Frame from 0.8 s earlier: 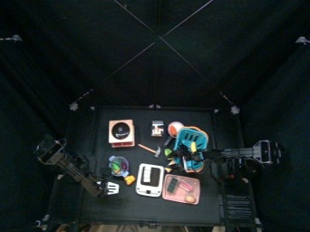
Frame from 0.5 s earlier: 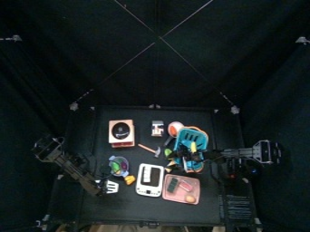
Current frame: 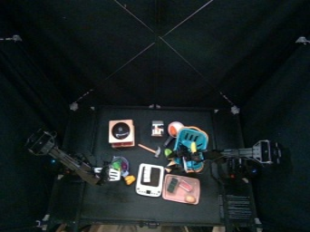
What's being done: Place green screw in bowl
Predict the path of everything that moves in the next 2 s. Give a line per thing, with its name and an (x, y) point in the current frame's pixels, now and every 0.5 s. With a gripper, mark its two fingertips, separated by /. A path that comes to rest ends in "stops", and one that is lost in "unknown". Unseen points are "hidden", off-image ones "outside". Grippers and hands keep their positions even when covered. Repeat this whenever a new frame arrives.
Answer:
white slotted spatula: (109, 173) (113, 166) (115, 164) stops
left gripper: (107, 175)/(108, 171) (110, 168)/(111, 164) (113, 166)/(114, 161) stops

